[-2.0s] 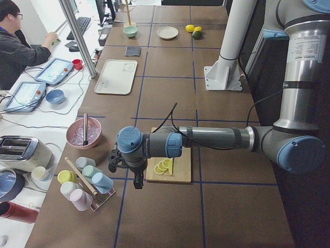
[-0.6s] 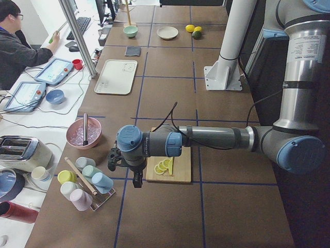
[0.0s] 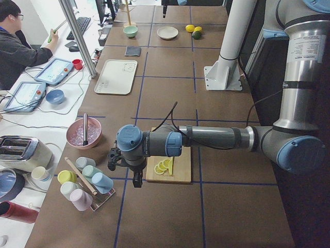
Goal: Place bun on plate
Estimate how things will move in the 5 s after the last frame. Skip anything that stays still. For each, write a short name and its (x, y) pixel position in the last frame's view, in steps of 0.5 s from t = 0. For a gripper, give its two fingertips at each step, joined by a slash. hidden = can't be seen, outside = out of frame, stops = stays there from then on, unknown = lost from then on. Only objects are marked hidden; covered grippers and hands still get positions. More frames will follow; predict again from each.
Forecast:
cream round plate: (168, 33) (168, 33) (168, 33) (168, 33) (168, 33) (166, 33) (161, 36) (156, 38) (152, 44) (158, 67) (160, 71)
robot's right gripper: (164, 17)/(165, 14) (166, 24)/(167, 20) (168, 28)/(168, 23) (169, 29)/(169, 25) (169, 29)/(169, 26) (169, 28)/(169, 28) (166, 22)/(166, 22) (158, 22)/(158, 22) (155, 40)/(155, 40) (162, 61)/(162, 61) (164, 65)/(165, 65)

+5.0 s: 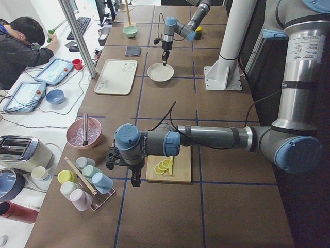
robot's left gripper: (139, 183)/(141, 164) (139, 183)/(141, 164) (136, 175)/(139, 156) (142, 140)/(144, 124) (153, 134)/(154, 121) (163, 134)/(163, 121) (168, 136)/(168, 124) (168, 137)/(168, 126) (168, 135)/(168, 128) (168, 135)/(168, 129) (169, 135)/(169, 132)
robot's right gripper: (165, 65)/(165, 65) (165, 66)/(166, 65) (161, 61)/(164, 58) (155, 48)/(158, 44) (152, 36)/(153, 31) (151, 26)/(151, 21) (152, 20)/(151, 16) (153, 17)/(152, 12) (153, 15)/(153, 10) (155, 13)/(154, 8) (156, 11)/(155, 6)

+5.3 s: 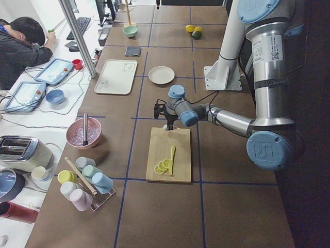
small white bun: (168, 127) (162, 103) (162, 90) (163, 78) (164, 71) (163, 74) stops
robot's left gripper: (169, 130)/(169, 128) (162, 106)/(162, 104) (163, 84)/(162, 82) (165, 74)/(164, 72) (165, 73)/(164, 71) (164, 75)/(163, 73) (163, 77)/(162, 74) (163, 77)/(162, 69) (161, 75)/(160, 67) (152, 90)/(154, 80) (139, 111)/(144, 101)
robot's right gripper: (158, 9)/(157, 4) (162, 7)/(161, 3) (164, 4)/outside stops

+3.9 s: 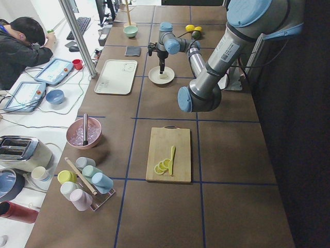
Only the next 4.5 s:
robot's left gripper: (161, 74)/(161, 66) (154, 86)/(155, 78) (141, 108)/(145, 97) (131, 136)/(137, 123) (127, 171)/(133, 154) (142, 191)/(146, 172) (145, 194)/(148, 174) (144, 194)/(147, 174) (143, 191)/(146, 172) (143, 190)/(147, 171)

